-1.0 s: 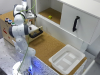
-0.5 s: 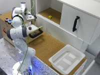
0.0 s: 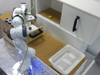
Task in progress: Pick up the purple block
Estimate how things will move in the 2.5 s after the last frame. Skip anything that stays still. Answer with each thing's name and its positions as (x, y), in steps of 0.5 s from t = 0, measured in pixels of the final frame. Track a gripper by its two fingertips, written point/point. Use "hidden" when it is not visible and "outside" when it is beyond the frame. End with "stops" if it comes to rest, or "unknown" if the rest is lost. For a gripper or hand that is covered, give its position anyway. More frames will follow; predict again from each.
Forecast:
robot gripper: (29, 26)/(23, 27) (30, 26)/(25, 28) (31, 26)/(27, 28) (32, 27)/(28, 29) (32, 28)/(28, 30) (31, 28)/(29, 29)

